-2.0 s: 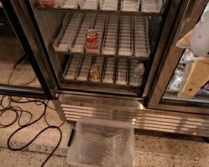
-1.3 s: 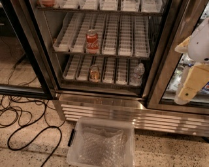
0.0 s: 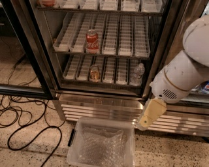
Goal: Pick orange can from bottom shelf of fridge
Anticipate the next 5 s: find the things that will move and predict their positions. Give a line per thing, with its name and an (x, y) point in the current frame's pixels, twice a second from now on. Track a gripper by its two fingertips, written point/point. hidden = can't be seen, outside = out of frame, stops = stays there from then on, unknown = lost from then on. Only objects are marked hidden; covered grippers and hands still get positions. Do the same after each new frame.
robot gripper: (140, 128)/(151, 85) (124, 129)/(141, 92) (109, 129)/(132, 99) (99, 130)/(125, 104) (98, 129)/(125, 104) (90, 131)/(118, 113) (88, 126)/(115, 113) (88, 121)/(115, 111) (88, 118)/(115, 110) (87, 111)/(114, 106) (86, 103)/(112, 101)

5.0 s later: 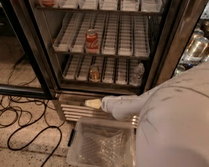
robot gripper: (86, 103)/(112, 101) (85, 103)/(111, 101) (83, 101)/(109, 99) (81, 99)/(108, 96) (79, 96)/(106, 93) (80, 91)/(107, 90) (80, 86)/(107, 86) (81, 83)/(108, 83) (81, 80)/(108, 80) (82, 79)/(107, 79) (83, 77)/(106, 77)

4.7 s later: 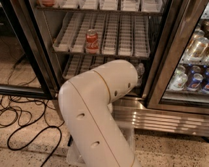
robot gripper: (82, 78)/(107, 78) (84, 76)/(105, 77) (86, 75)/(104, 75) (88, 73)/(101, 74) (90, 72)/(101, 73) (91, 70)/(102, 71) (91, 69)/(103, 70) (90, 69)/(102, 70) (91, 69)/(103, 70) (92, 71)/(105, 72) (93, 74)/(105, 75)

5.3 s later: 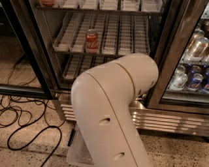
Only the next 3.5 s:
robot gripper: (93, 75)/(106, 76) (95, 81)/(108, 82) (97, 84)/(109, 87) (98, 89)/(110, 93) (101, 98)/(110, 105) (100, 107)/(107, 116) (95, 113)/(99, 124) (89, 118)/(89, 132)

